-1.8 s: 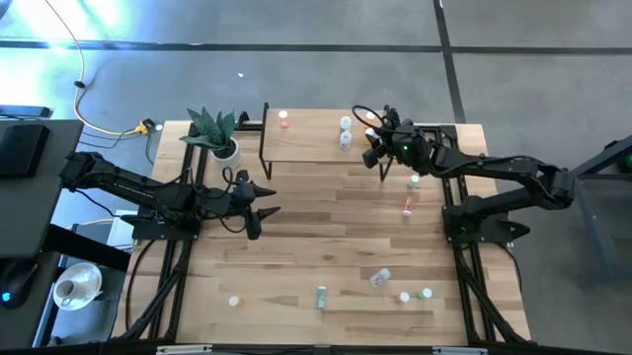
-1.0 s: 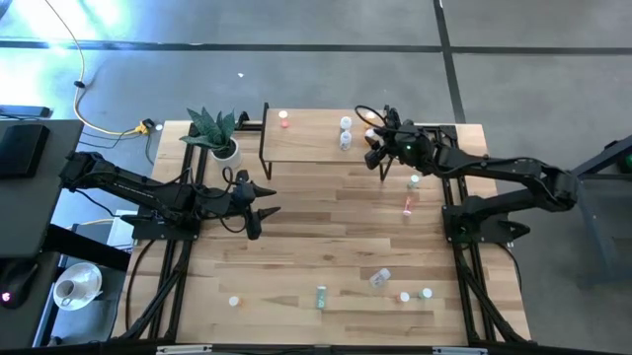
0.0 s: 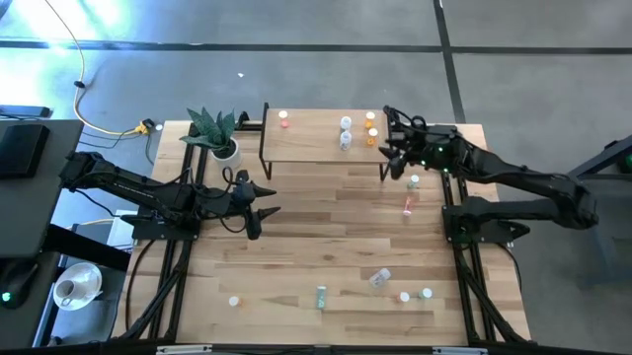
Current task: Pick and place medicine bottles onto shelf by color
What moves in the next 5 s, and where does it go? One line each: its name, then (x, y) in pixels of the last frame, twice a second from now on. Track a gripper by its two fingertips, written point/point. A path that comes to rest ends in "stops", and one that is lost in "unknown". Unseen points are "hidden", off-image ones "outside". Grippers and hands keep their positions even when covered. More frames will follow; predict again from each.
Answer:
robot's right gripper: (378, 149)/(384, 142) (397, 169)/(403, 163) (411, 181)/(419, 175) (413, 189)/(421, 184) (410, 184)/(419, 180) (408, 180)/(418, 176) (409, 179)/(420, 177) (409, 179)/(420, 177) (410, 179)/(418, 178) (412, 179)/(417, 178) (407, 178)/(413, 176)

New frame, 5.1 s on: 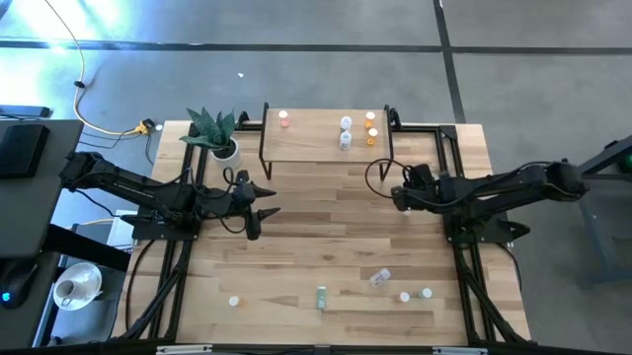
green bottle with white cap: hidden (391, 189) (354, 202) (329, 168) (323, 142) (317, 115) (318, 117) (319, 119) stops
robot's right gripper: (407, 179)/(412, 177) (385, 190)/(390, 187) (352, 203)/(355, 198) (327, 168)/(331, 163) (322, 107)/(326, 103) (314, 118)/(318, 114) (317, 121)/(321, 116) (318, 121)/(323, 116) (317, 122)/(324, 116) (316, 120)/(323, 114) (329, 130)/(334, 123)

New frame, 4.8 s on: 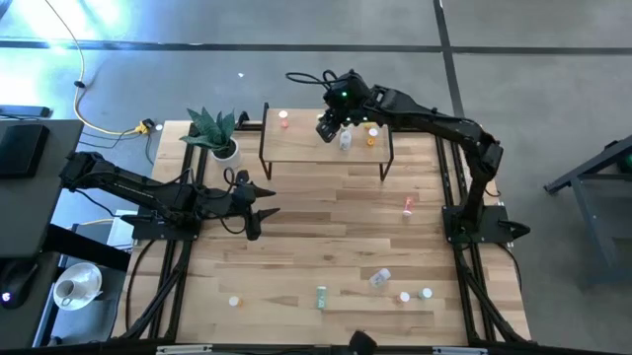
pink bottle with white cap: (403, 297) (403, 297) (403, 297) (403, 297) (403, 297) (403, 297) (403, 297) (403, 297) (403, 297) (404, 298) (410, 309)
robot's right gripper: (319, 121)/(326, 114) (343, 160)/(347, 151) (361, 205)/(363, 195) (369, 229)/(371, 220) (383, 259)/(383, 249) (395, 284)/(393, 271) (404, 294)/(402, 282) (408, 302)/(407, 290) stops

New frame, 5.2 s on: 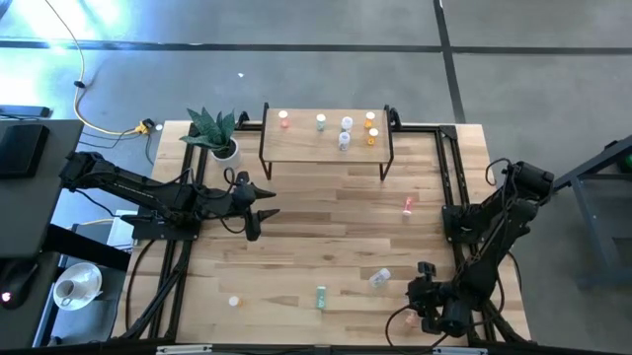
robot's right gripper: (407, 307)/(406, 296) (408, 311)/(410, 301) (404, 323)/(404, 313) (402, 315)/(400, 302) (410, 320)/(407, 308) (411, 324)/(407, 313) (412, 324)/(407, 313) (407, 322)/(403, 311) (404, 322)/(401, 312) (391, 312)/(390, 306) (349, 289)/(349, 283)

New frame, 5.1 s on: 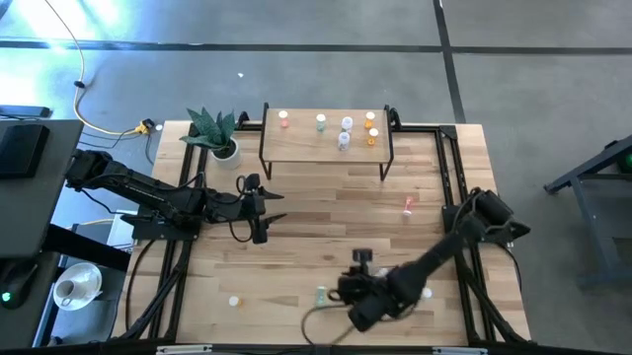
pink bottle with white cap: hidden hidden hidden (316, 228) (320, 230) (326, 232) (332, 234) (337, 233) (336, 235) (333, 241) (332, 241)
robot's left gripper: (285, 199)/(287, 214) (285, 200)/(286, 216) (285, 219)/(284, 235) (284, 224)/(284, 239) (294, 231)/(296, 240) (310, 239)/(311, 244) (317, 242)/(317, 245) (322, 234)/(322, 238) (327, 241)/(327, 244) (330, 238)/(330, 240) (335, 233)/(334, 234)
robot's right gripper: (342, 281)/(343, 274) (320, 243)/(322, 236) (312, 228)/(315, 223) (303, 222)/(307, 219) (302, 218)/(306, 215) (306, 222)/(310, 220) (317, 228)/(322, 225) (322, 233)/(326, 229) (320, 224)/(324, 221) (320, 234)/(324, 231) (317, 234)/(321, 231)

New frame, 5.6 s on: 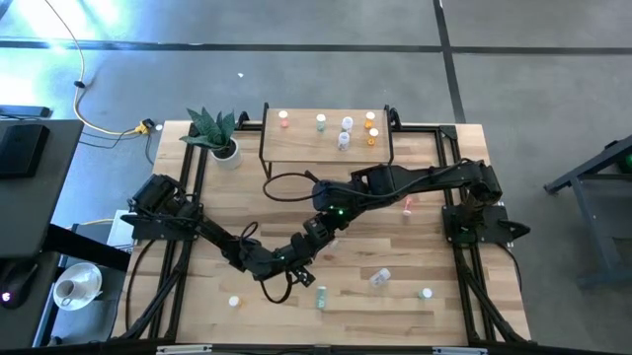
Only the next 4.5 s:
pink bottle with white cap: (331, 242) hidden hidden (340, 208) (330, 206) (313, 202) (299, 200) (298, 206) (307, 212) (318, 216)
robot's left gripper: (335, 233)/(334, 234) (335, 233)/(334, 234) (333, 224)/(334, 228) (334, 196)/(337, 201) (354, 217)/(355, 224) (332, 205)/(332, 212) (305, 200)/(304, 207) (304, 205)/(303, 211) (314, 211)/(314, 218) (324, 215)/(323, 222)
robot's right gripper: (317, 235)/(321, 232) (316, 235)/(323, 229) (320, 211)/(326, 202) (339, 172)/(344, 160) (363, 170)/(368, 158) (379, 198)/(383, 187) (337, 217)/(340, 206) (316, 224)/(317, 212) (311, 226)/(312, 214) (311, 228)/(312, 216)

